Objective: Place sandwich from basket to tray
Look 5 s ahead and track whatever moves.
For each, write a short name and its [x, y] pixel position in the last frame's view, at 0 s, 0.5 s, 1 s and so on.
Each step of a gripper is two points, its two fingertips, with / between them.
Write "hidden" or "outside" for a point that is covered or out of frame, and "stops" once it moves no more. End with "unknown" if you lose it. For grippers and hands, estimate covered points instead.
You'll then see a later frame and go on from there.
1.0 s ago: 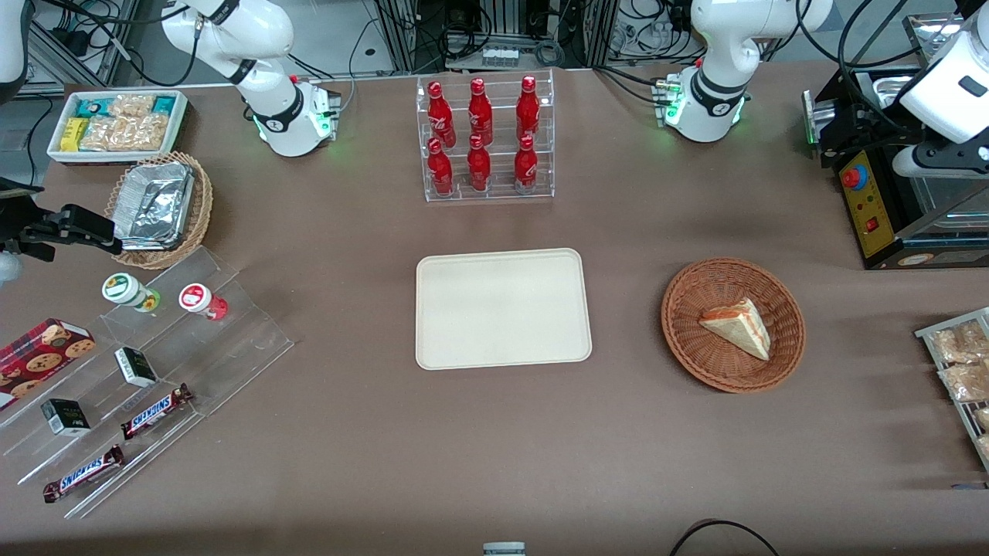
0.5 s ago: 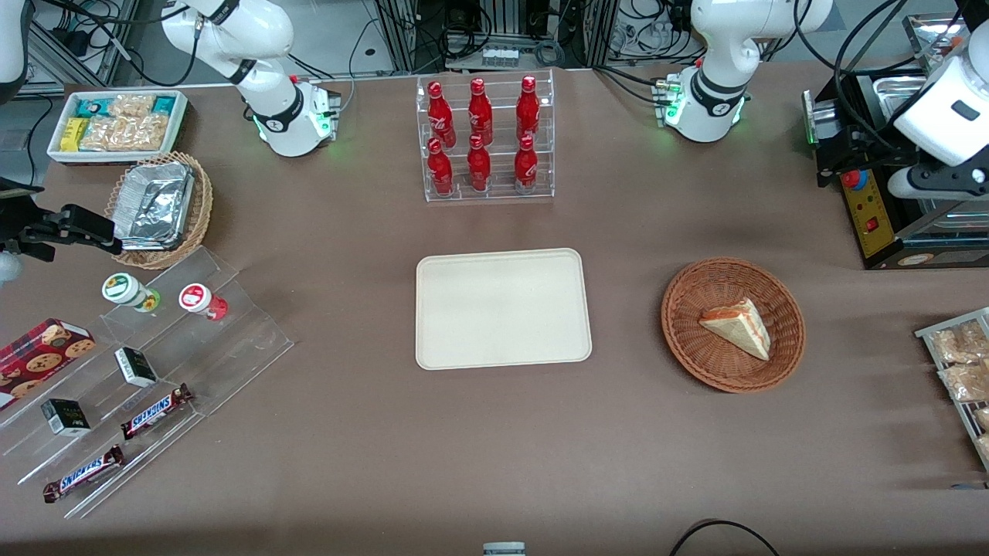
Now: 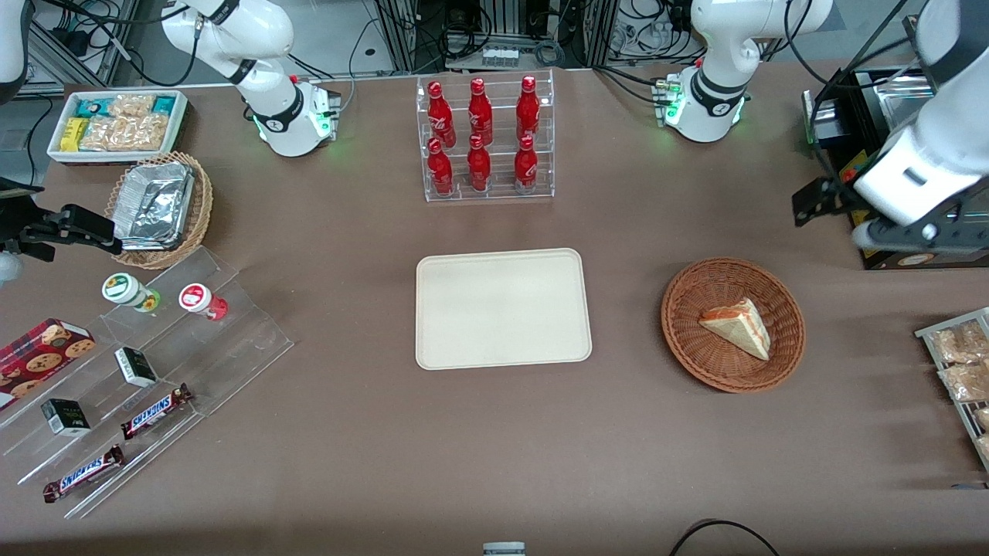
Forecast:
triangular sandwich: [739, 327] [739, 327] [739, 327] [739, 327] [739, 327] [739, 327] [739, 327] [740, 326] [739, 320] [695, 311] [623, 301]
gripper: [798, 223]/[861, 225] [772, 263]/[826, 257] [759, 291]/[804, 272] [752, 305]/[788, 282] [742, 323]/[773, 298] [735, 326]/[765, 301] [728, 324]/[756, 299] [735, 321]/[746, 311] [743, 314]/[749, 309] [704, 297]/[711, 293] [614, 271]/[623, 270]

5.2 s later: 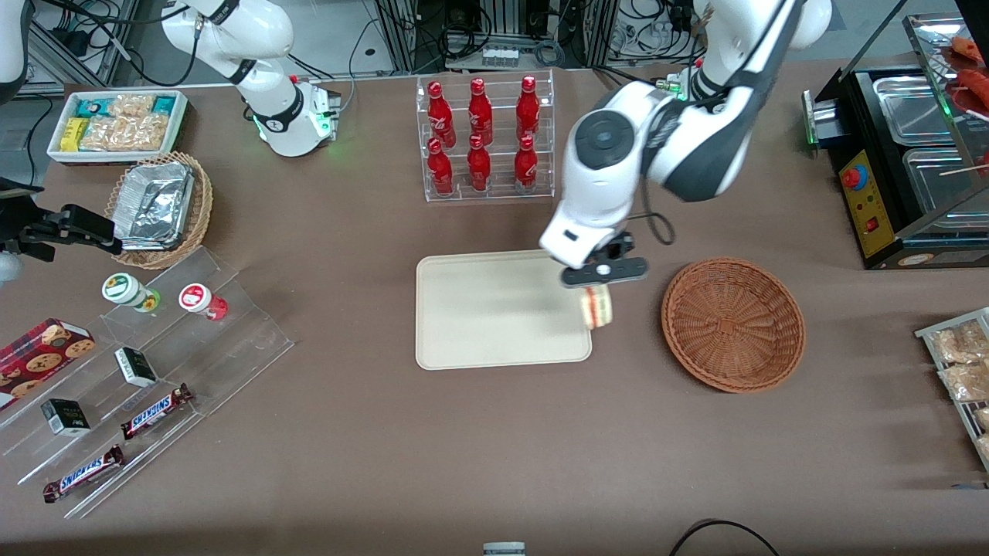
triangular sandwich: [595, 298] [539, 302] [512, 303] [505, 298] stops
gripper: [586, 269]/[594, 267] [526, 277]/[534, 276] [503, 283]/[510, 283] [501, 278]/[508, 278] [494, 276]/[515, 277] [484, 274]/[526, 274] [524, 262]/[572, 255] [581, 251]/[636, 239] [665, 231]/[728, 222] [745, 214]/[813, 209] [804, 195]/[874, 197]

